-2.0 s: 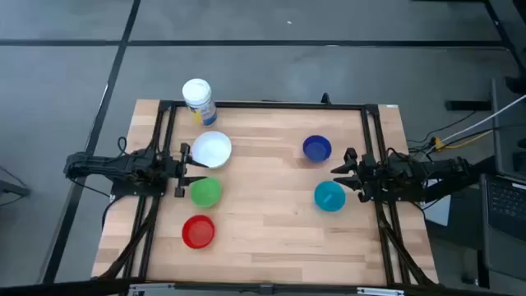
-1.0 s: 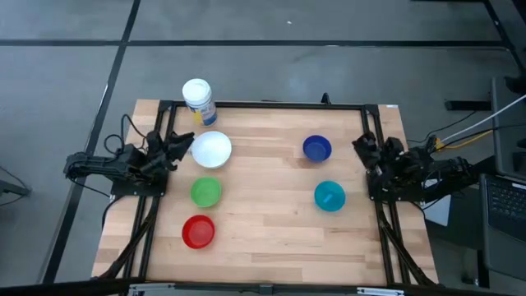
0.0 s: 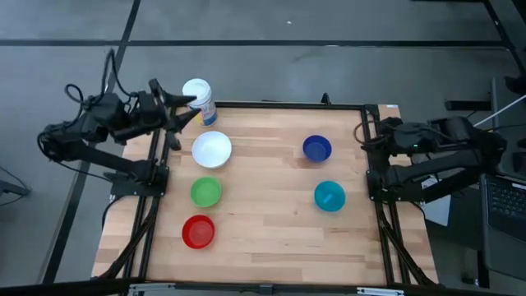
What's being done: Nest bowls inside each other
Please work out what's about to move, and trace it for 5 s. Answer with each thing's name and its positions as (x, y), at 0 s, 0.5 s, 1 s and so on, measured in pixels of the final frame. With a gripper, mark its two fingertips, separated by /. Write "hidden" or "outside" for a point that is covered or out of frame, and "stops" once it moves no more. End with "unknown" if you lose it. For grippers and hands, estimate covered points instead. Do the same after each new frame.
dark blue bowl: (317, 149) (317, 149) (317, 149) (317, 149) (317, 149) (319, 151) (274, 148) (267, 138) (261, 128) (261, 115) (262, 108)
robot's left gripper: (197, 97)/(201, 108) (201, 103)/(205, 113) (199, 100)/(203, 110) (198, 98)/(202, 109) (198, 97)/(201, 108) (191, 94)/(194, 104) (178, 99)/(180, 104) (184, 103)/(186, 108) (192, 119)/(194, 123) (219, 123)/(222, 127) (235, 112)/(239, 117)
robot's right gripper: (361, 148)/(363, 144) (334, 149)/(337, 146) (326, 140)/(328, 139) (324, 138)/(327, 136) (325, 142)/(330, 139) (323, 148)/(323, 147) (276, 138)/(276, 138) (240, 133)/(240, 133) (239, 133)/(239, 132) (268, 100)/(268, 100) (269, 86)/(269, 86)

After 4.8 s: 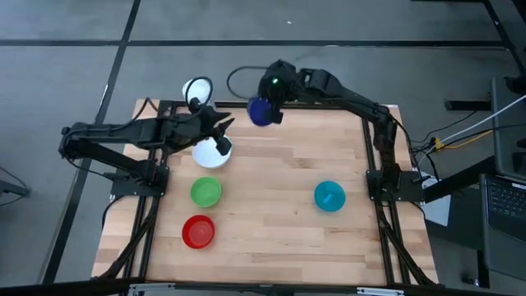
dark blue bowl: (261, 111) (263, 103) (260, 99) (256, 100) (245, 104) (228, 111) (212, 118) (196, 133) (204, 147) (208, 146) (212, 147)
robot's left gripper: (231, 114)/(234, 118) (244, 107)/(250, 115) (247, 102)/(255, 110) (243, 95)/(251, 101) (242, 93)/(242, 93) (237, 94)/(237, 94) (199, 108)/(199, 108) (183, 123)/(183, 123) (197, 138)/(197, 138) (197, 138)/(197, 138) (202, 139)/(202, 139)
robot's right gripper: (268, 93)/(268, 93) (267, 87)/(267, 87) (263, 82)/(263, 82) (259, 85)/(259, 85) (257, 87)/(257, 86) (253, 92)/(253, 83) (289, 104)/(289, 96) (313, 109)/(313, 99) (327, 103)/(328, 94) (332, 104)/(333, 96) (336, 107)/(337, 98)

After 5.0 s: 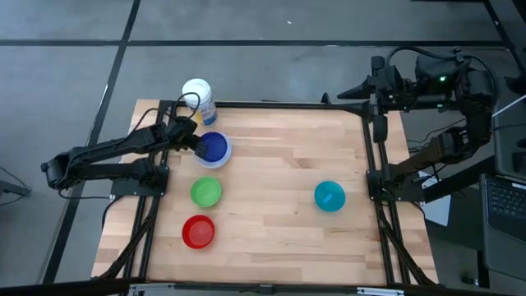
robot's left gripper: (202, 139)/(202, 139) (200, 140)/(200, 140) (201, 137)/(204, 139) (213, 109)/(216, 112) (192, 103)/(192, 109) (219, 130)/(219, 136) stops
robot's right gripper: (336, 107)/(337, 98) (340, 106)/(340, 97) (343, 105)/(343, 97) (341, 113)/(341, 104) (345, 161)/(345, 155) (334, 182)/(335, 177) (333, 189)/(336, 182) (332, 186)/(335, 180) (327, 186)/(330, 181) (334, 187)/(337, 180) (333, 191)/(336, 186)

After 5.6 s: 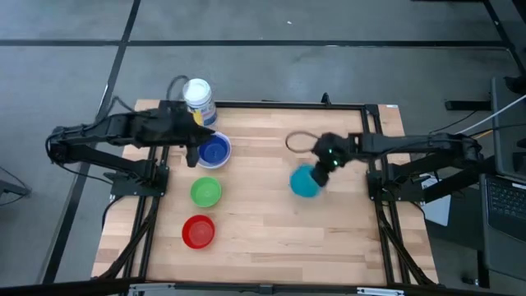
teal bowl: (306, 181) (271, 135) (259, 117) (258, 114) (255, 109) (236, 114) (212, 123) (204, 132) (207, 144) (210, 148) (212, 149)
robot's left gripper: (215, 133)/(216, 136) (228, 130)/(232, 136) (240, 119)/(243, 124) (244, 112)/(250, 119) (242, 107)/(243, 107) (238, 100)/(238, 100) (208, 110)/(208, 110) (190, 132)/(190, 132) (196, 138)/(196, 138) (202, 139)/(202, 139) (203, 139)/(203, 139)
robot's right gripper: (311, 173)/(311, 173) (279, 116)/(279, 116) (267, 101)/(267, 101) (266, 101)/(266, 101) (263, 102)/(263, 102) (242, 113)/(242, 104) (279, 152)/(278, 142) (301, 148)/(300, 139) (312, 148)/(311, 138) (320, 150)/(319, 140) (327, 150)/(325, 139)

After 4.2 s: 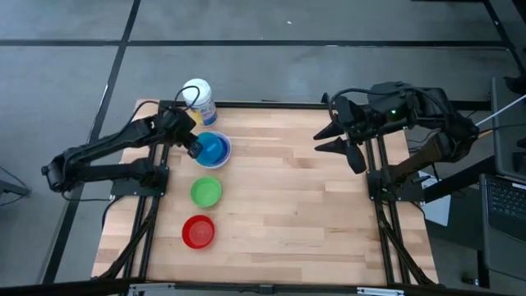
robot's left gripper: (197, 139)/(197, 139) (203, 139)/(203, 139) (203, 137)/(205, 139) (203, 118)/(205, 120) (204, 137)/(205, 138) (209, 142)/(209, 142) (213, 135)/(213, 136) (187, 135)/(187, 136) (164, 176)/(164, 178) (182, 183)/(183, 185) (194, 185)/(195, 188)
robot's right gripper: (315, 149)/(314, 139) (323, 150)/(322, 140) (327, 150)/(326, 140) (322, 154)/(322, 144) (321, 151)/(320, 142) (322, 153)/(321, 143) (321, 154)/(320, 144) (261, 173)/(259, 168) (263, 171)/(262, 164) (303, 167)/(302, 158) (334, 165)/(332, 157)

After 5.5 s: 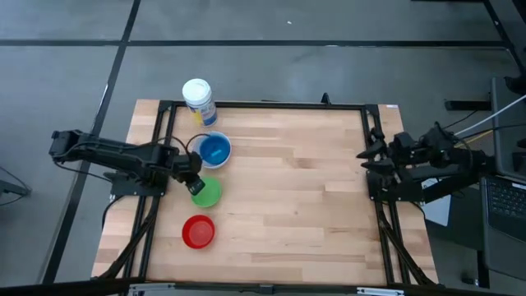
dark blue bowl: (214, 150) (214, 150) (214, 150) (213, 147) (213, 143) stops
teal bowl: (215, 150) (215, 150) (215, 150) (214, 146) (213, 142) stops
green bowl: (205, 192) (210, 197) (219, 162) (216, 154) (213, 147) (210, 139) stops
white bowl: (211, 150) (211, 150) (211, 150) (211, 146) (211, 142) stops
robot's left gripper: (196, 180)/(199, 183) (203, 189)/(204, 189) (212, 158)/(212, 158) (213, 136)/(213, 136) (196, 131)/(196, 131) (197, 129)/(202, 130) (207, 138)/(209, 140) (184, 182)/(185, 184) (190, 212)/(189, 214) (201, 217)/(201, 221) (204, 212)/(204, 217)
robot's right gripper: (360, 165)/(356, 157) (364, 166)/(360, 157) (372, 160)/(369, 153) (364, 160)/(362, 153) (364, 160)/(362, 154) (365, 161)/(362, 155) (362, 167)/(358, 159) (370, 159)/(367, 153) (372, 156)/(369, 151) (372, 160)/(369, 155) (373, 162)/(370, 157)

